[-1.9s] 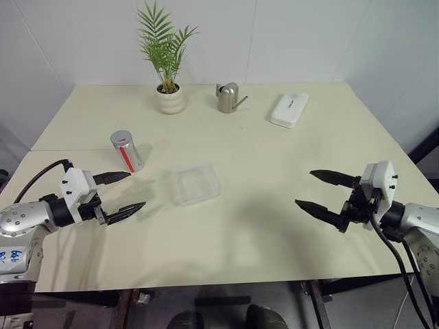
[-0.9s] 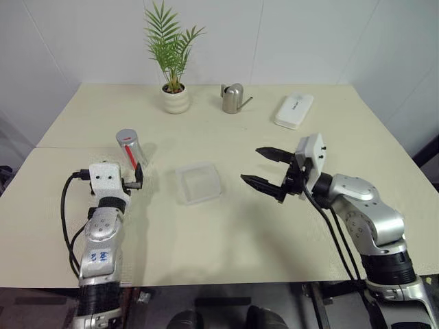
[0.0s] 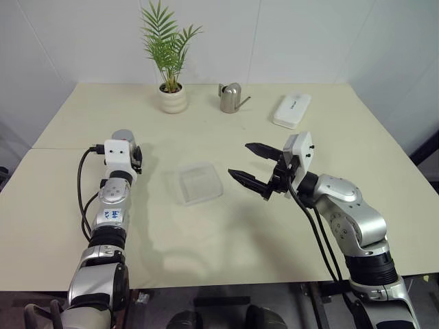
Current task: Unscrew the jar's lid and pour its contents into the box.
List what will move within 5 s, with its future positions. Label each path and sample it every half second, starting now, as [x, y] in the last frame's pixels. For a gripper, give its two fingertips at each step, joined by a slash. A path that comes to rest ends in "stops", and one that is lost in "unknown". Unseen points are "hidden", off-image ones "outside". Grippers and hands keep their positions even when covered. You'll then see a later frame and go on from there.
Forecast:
silver jar with red stripe: [129, 152] [149, 140] [183, 159] [193, 166] [198, 169] [205, 181] [200, 181] stops
gray lid with red mark: [122, 138] [143, 124] [179, 143] [191, 149] [195, 153] [202, 162] [197, 162] stops
left gripper: [118, 146]/[139, 146] [143, 132]/[163, 139] [183, 151]/[195, 164] [192, 158]/[203, 173] [198, 161]/[209, 176] [211, 171]/[218, 190] [208, 172]/[213, 190] stops
right gripper: [245, 145]/[228, 170] [235, 133]/[218, 160] [202, 129]/[185, 156] [192, 134]/[175, 159] [191, 141]/[180, 162] [189, 151]/[193, 177] [189, 145]/[193, 181] [181, 142]/[180, 179] [184, 138]/[181, 172] [208, 130]/[206, 163] [194, 136]/[191, 170]

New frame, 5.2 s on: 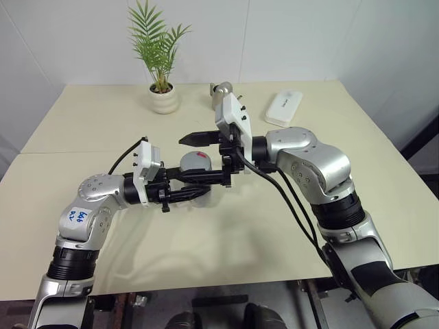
silver jar with red stripe: [198, 181] [196, 180] [195, 183] [195, 184] [195, 184] [195, 184] [193, 182] [184, 171] [172, 157] [166, 134] [173, 129]
gray lid with red mark: [195, 163] [194, 162] [193, 165] [193, 167] [193, 167] [201, 158] [251, 156] [293, 189] [297, 191] stops
left gripper: [206, 171]/[211, 189] [204, 170]/[210, 187] [203, 172]/[209, 190] [204, 174]/[209, 192] [204, 174]/[209, 192] [203, 174]/[208, 192] [201, 173]/[206, 189] [191, 162]/[197, 177] [177, 148]/[183, 163] [168, 130]/[175, 135] [177, 129]/[183, 122]
right gripper: [178, 142]/[174, 177] [190, 140]/[187, 173] [207, 140]/[204, 172] [197, 137]/[198, 170] [188, 149]/[188, 174] [192, 145]/[191, 166] [247, 147]/[240, 160] [285, 176]/[275, 189] [271, 160]/[263, 184] [268, 158]/[260, 184] [272, 161]/[261, 186]

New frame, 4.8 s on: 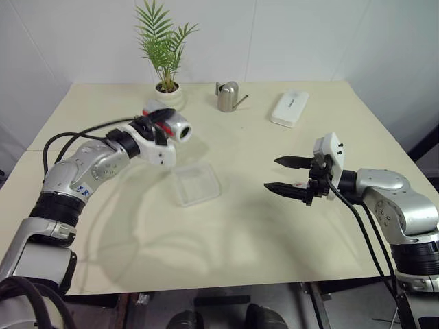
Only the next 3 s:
silver jar with red stripe: [167, 121] [182, 141] [159, 134] [100, 157] [84, 171] [76, 177] [76, 177]
small dark brown pellet: hidden [193, 181] [186, 198] [185, 201] stops
left gripper: [169, 121]/[176, 110] [189, 143]/[195, 140] [159, 131]/[164, 123] [90, 152]/[109, 149] [69, 167]/[97, 165] [46, 191]/[82, 194] [78, 173]/[108, 197]
right gripper: [274, 160]/[263, 185] [269, 162]/[258, 186] [266, 164]/[257, 189] [261, 162]/[252, 186] [257, 162]/[248, 186] [253, 161]/[245, 187] [265, 154]/[258, 185]

